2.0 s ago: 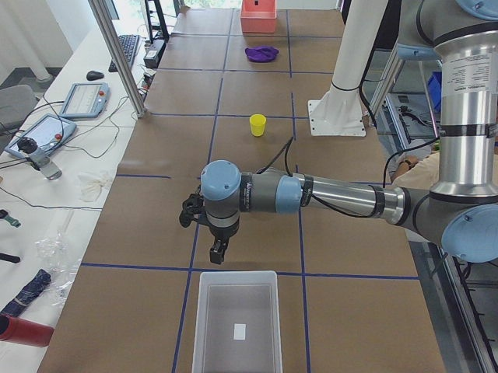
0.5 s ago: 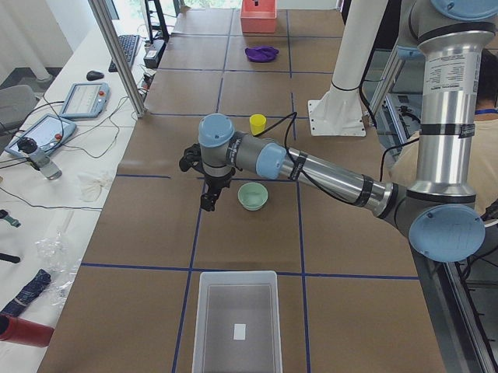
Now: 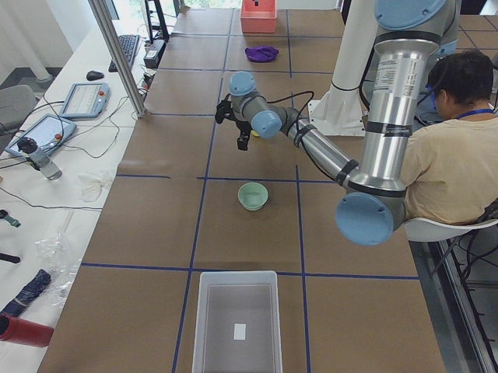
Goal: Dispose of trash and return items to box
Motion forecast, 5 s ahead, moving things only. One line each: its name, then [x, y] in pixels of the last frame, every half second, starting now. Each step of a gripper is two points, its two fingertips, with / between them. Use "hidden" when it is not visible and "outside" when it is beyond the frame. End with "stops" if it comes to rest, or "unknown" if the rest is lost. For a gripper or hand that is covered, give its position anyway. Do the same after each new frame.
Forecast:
yellow cup: [258, 125] [258, 125] [258, 125] [258, 125] [258, 125] [254, 123] [248, 120] [242, 117] [232, 154] [220, 214] [221, 251]
robot's left gripper: [244, 152]/[251, 133] [260, 138]/[262, 122] [258, 137]/[260, 121] [260, 135]/[261, 120] [259, 137]/[260, 123] [259, 137]/[260, 127] [259, 121]/[259, 121] [243, 116]/[243, 116] [233, 152]/[233, 151] [215, 213]/[216, 213] [213, 290]/[213, 289]

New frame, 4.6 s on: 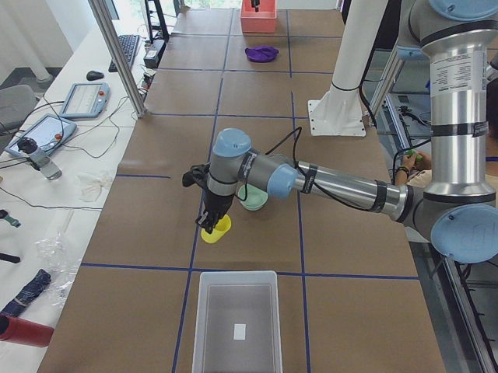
yellow cup: [216, 228] [222, 258] [228, 288] [233, 307] [238, 301] stops
purple cloth: [261, 54] [261, 54] [261, 54] [261, 54] [261, 54] [261, 54] [261, 50] [258, 38] [256, 26] [251, 12] [248, 2]
robot's left gripper: [209, 233]/[210, 233] [220, 300]/[221, 299] [235, 305]/[236, 304] [220, 294]/[234, 276] [213, 248]/[223, 226] [224, 215]/[231, 195] [232, 213]/[237, 194] [243, 216]/[247, 198] [247, 216]/[251, 197] stops
robot's right gripper: [258, 13]/[254, 9] [258, 14]/[254, 10] [258, 15]/[255, 11] [258, 17]/[254, 13] [258, 31]/[255, 27] [264, 51]/[262, 45] [266, 53]/[265, 48] [264, 44]/[264, 44] [259, 11]/[259, 11] outside outside

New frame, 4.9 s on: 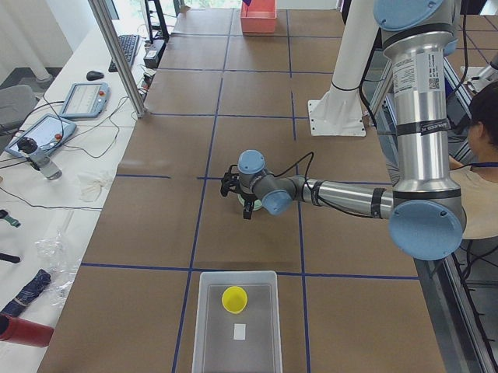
pale green bowl: [253, 196] [253, 196] [253, 196] [254, 194] [253, 201] [250, 219] [247, 236] [242, 283] [238, 336] [239, 349] [240, 359]
purple cloth: [247, 1] [253, 8] [260, 14] stops
robot's left gripper: [248, 216]/[252, 198] [249, 217]/[253, 198] [252, 215]/[255, 198] [253, 211]/[255, 202] [254, 204]/[254, 204] [251, 193]/[251, 192] [239, 236]/[239, 236] [220, 309]/[221, 308] [222, 352]/[222, 351] [228, 371]/[229, 370] [232, 368]/[237, 358]
robot's right gripper: outside outside [261, 2]/outside [257, 6]/[254, 1] [255, 8]/[253, 5] [255, 10]/[253, 7] stops

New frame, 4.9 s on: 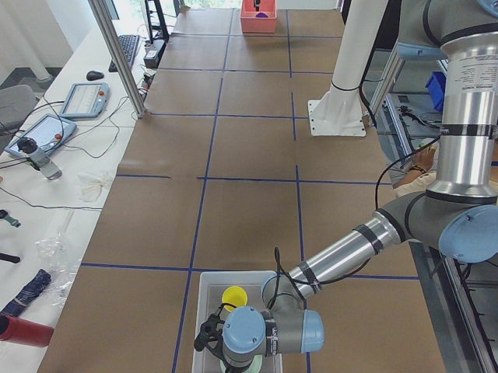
robot's left gripper: [233, 370]/[235, 366] [210, 330]/[224, 300] [207, 240]/[218, 215] [220, 220]/[229, 197] [228, 226]/[237, 203] [229, 230]/[237, 206] [228, 229]/[237, 205] [226, 228]/[235, 204] stops

